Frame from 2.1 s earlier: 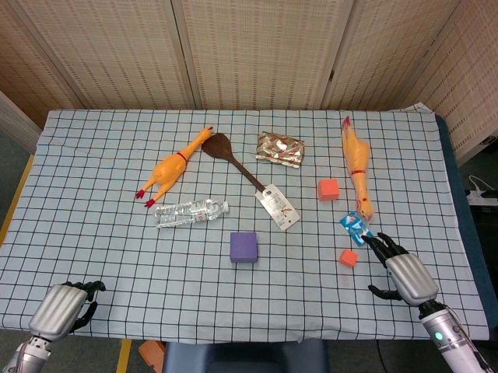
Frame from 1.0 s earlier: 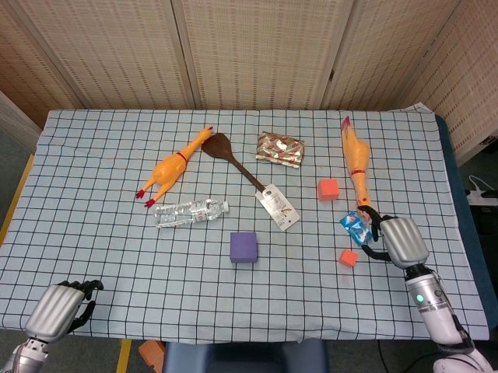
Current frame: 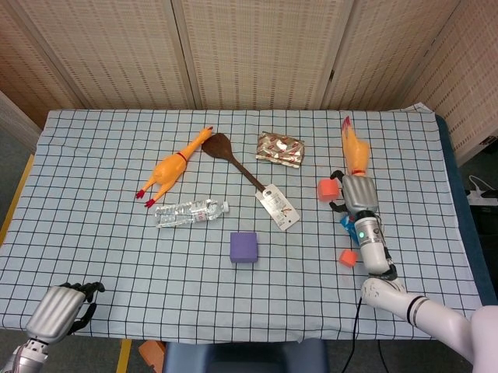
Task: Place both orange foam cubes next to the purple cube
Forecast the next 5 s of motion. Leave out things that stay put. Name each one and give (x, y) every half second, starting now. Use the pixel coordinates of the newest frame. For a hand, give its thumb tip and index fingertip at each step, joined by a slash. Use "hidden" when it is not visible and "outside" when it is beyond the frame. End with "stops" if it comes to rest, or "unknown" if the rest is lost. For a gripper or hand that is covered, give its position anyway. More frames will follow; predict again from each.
larger orange foam cube: (328, 190) (328, 190) (328, 190) (328, 190) (325, 191) (314, 207) (300, 231) (284, 247) (273, 248) (267, 245) (265, 246)
right hand: (330, 203)/(331, 178) (329, 199)/(331, 174) (337, 198)/(340, 173) (331, 200)/(333, 177) (325, 202)/(327, 181) (316, 217)/(316, 196) (303, 241)/(300, 220) (287, 256)/(284, 235) (277, 257)/(273, 236) (270, 255)/(267, 234) (270, 257)/(265, 232)

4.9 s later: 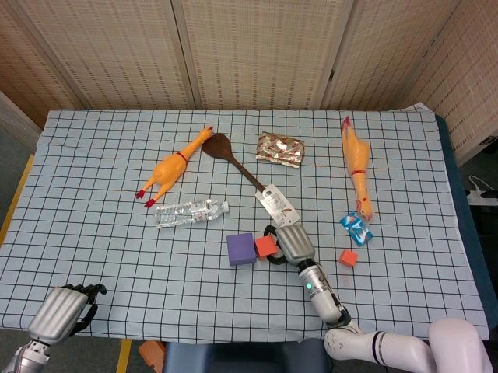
right hand: (268, 256)/(265, 235) (275, 258)/(266, 220) (293, 248)/(287, 239) (292, 249)/(285, 248) (288, 251)/(280, 249) (285, 254)/(276, 251) (283, 253)/(274, 252) (283, 251)/(275, 249) (281, 250)/(272, 247) (295, 246)/(287, 237) (337, 263)/(330, 241)

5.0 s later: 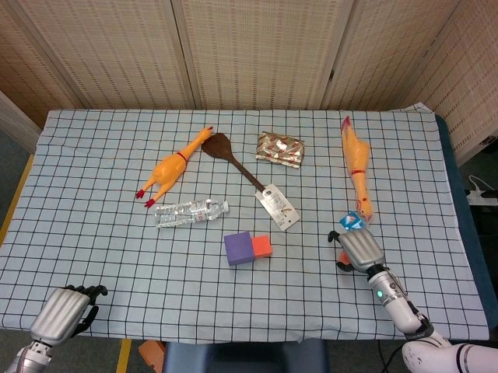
smaller orange foam cube: (348, 258) (348, 258) (348, 258) (348, 258) (349, 259) (350, 259) (350, 259) (349, 260) (324, 254) (302, 250) (291, 248)
right hand: (337, 263)/(330, 241) (344, 267)/(336, 245) (350, 268)/(341, 244) (350, 268)/(343, 248) (348, 267)/(345, 250) (353, 267)/(349, 246) (355, 268)/(350, 250) (353, 269)/(350, 253) (328, 261)/(326, 245) (306, 258)/(304, 242) (295, 255)/(293, 240)

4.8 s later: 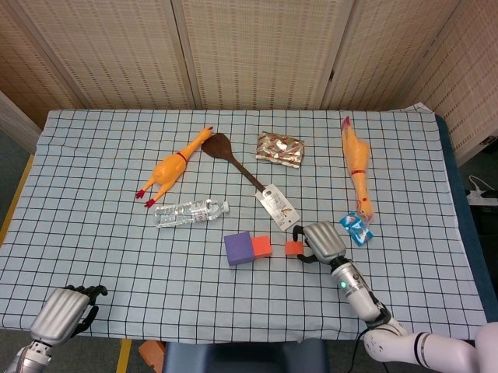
smaller orange foam cube: (293, 248) (287, 247) (284, 247) (284, 246) (280, 244) (279, 244) (279, 244) (279, 244) (278, 244) stops
right hand: (298, 256)/(296, 241) (291, 255)/(289, 240) (288, 255)/(286, 239) (287, 253)/(286, 238) (288, 252)/(285, 234) (292, 254)/(288, 236) (297, 245)/(293, 239) (294, 244)/(290, 241) (291, 244)/(286, 243) (289, 245)/(284, 244) (288, 246)/(282, 245)

